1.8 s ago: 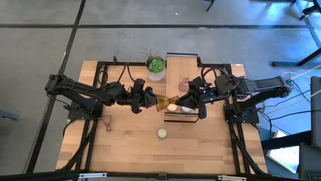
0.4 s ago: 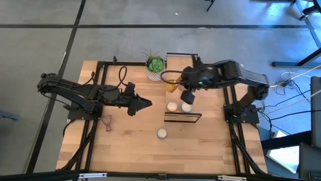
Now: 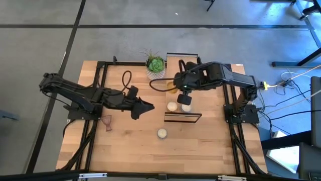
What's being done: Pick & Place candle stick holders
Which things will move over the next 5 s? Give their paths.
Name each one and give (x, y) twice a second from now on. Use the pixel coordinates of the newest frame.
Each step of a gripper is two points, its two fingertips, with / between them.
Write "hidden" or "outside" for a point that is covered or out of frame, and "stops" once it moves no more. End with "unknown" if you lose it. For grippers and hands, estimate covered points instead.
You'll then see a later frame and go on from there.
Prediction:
robot's left gripper: (153, 106)/(154, 108) (154, 106)/(155, 108) (154, 107)/(155, 109) (154, 107)/(155, 109) (154, 107)/(155, 109) (154, 107)/(155, 109) (154, 107)/(155, 109) (154, 107)/(155, 109) (152, 99)/(154, 101) (153, 85)/(154, 86) (156, 87)/(156, 87)
robot's right gripper: (179, 84)/(179, 83) (176, 82)/(176, 81) (175, 78)/(175, 77) (178, 80)/(178, 79) (176, 83)/(176, 82) (176, 83)/(176, 81) (175, 85)/(175, 80) (170, 80)/(171, 73) (184, 77)/(187, 73) (190, 85)/(190, 85) (204, 93)/(204, 93)

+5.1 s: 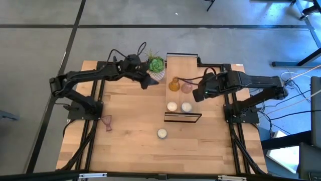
robot's left gripper: (159, 84)/(159, 84) (165, 79)/(165, 79) (167, 73)/(167, 73) (167, 74)/(167, 74) (167, 75)/(167, 75) (169, 79)/(169, 79) (171, 81)/(171, 81) (170, 81)/(170, 81) (163, 71)/(163, 71) (156, 76)/(156, 76) (151, 103)/(151, 103)
robot's right gripper: (203, 93)/(203, 93) (198, 86)/(198, 86) (196, 82)/(196, 82) (189, 85)/(189, 85) (193, 85)/(193, 85) (193, 86)/(193, 86) (193, 86)/(193, 86) (191, 85)/(191, 85) (191, 85)/(191, 85) (195, 80)/(195, 80) (191, 95)/(191, 95)

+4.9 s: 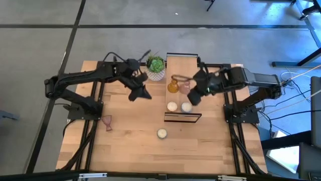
robot's left gripper: (151, 98)/(151, 98) (150, 114)/(150, 114) (142, 111)/(142, 111) (135, 120)/(135, 120) (105, 119)/(105, 119) (102, 115)/(102, 115) (105, 109)/(105, 109) (100, 118)/(100, 118) (101, 124)/(101, 124) (101, 128)/(101, 128) (106, 127)/(106, 127)
robot's right gripper: (191, 90)/(191, 90) (195, 112)/(195, 112) (202, 134)/(202, 134) (206, 140)/(206, 140) (206, 137)/(206, 137) (204, 136)/(204, 136) (201, 133)/(201, 133) (202, 135)/(202, 135) stops

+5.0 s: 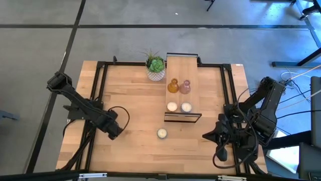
robot's left gripper: (106, 127)/(106, 127) (106, 126)/(106, 126) (105, 126)/(105, 126) (103, 125)/(103, 125) (104, 125)/(104, 125) (105, 125)/(105, 125) (106, 126)/(106, 126) (110, 126)/(110, 126) (110, 127)/(110, 127) (112, 128)/(112, 128) (112, 126)/(112, 126)

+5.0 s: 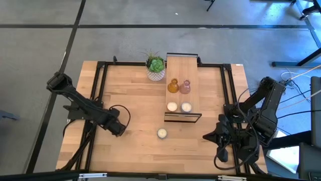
pink glass candle holder: hidden hidden hidden hidden (117, 116) (117, 116) (117, 117) (121, 119) (123, 123) (124, 126) (125, 129)
robot's left gripper: (112, 126)/(112, 126) (116, 122)/(116, 122) (120, 119)/(120, 119) (118, 114)/(118, 114) (110, 109)/(110, 109) (112, 108)/(112, 108) (109, 111)/(113, 111) (115, 115)/(120, 115) (120, 117)/(125, 117) (119, 122)/(123, 123) (122, 124)/(124, 125)

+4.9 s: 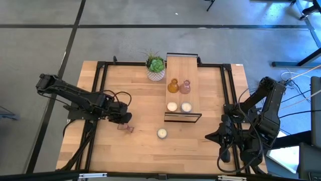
pink glass candle holder: (125, 127) (124, 135) (128, 130) (138, 118) (145, 101) (150, 93) (153, 92) (154, 93) (154, 94) (152, 97) (157, 103)
robot's left gripper: (121, 124)/(124, 124) (128, 130)/(129, 130) (131, 125)/(131, 125) (136, 115)/(136, 115) (144, 94)/(144, 94) (142, 87)/(142, 87) (147, 89)/(147, 89) (149, 90)/(149, 90) (148, 91)/(148, 91) (148, 93)/(148, 93) (146, 97)/(145, 98)
robot's right gripper: (205, 137)/(205, 137) (206, 137)/(206, 137) (206, 137)/(206, 137) (205, 136)/(205, 136) (193, 121)/(193, 121) (169, 108)/(172, 103) (160, 102)/(164, 100) (160, 100)/(163, 98) (156, 99)/(159, 98) (157, 100)/(158, 99) (161, 105)/(162, 105)

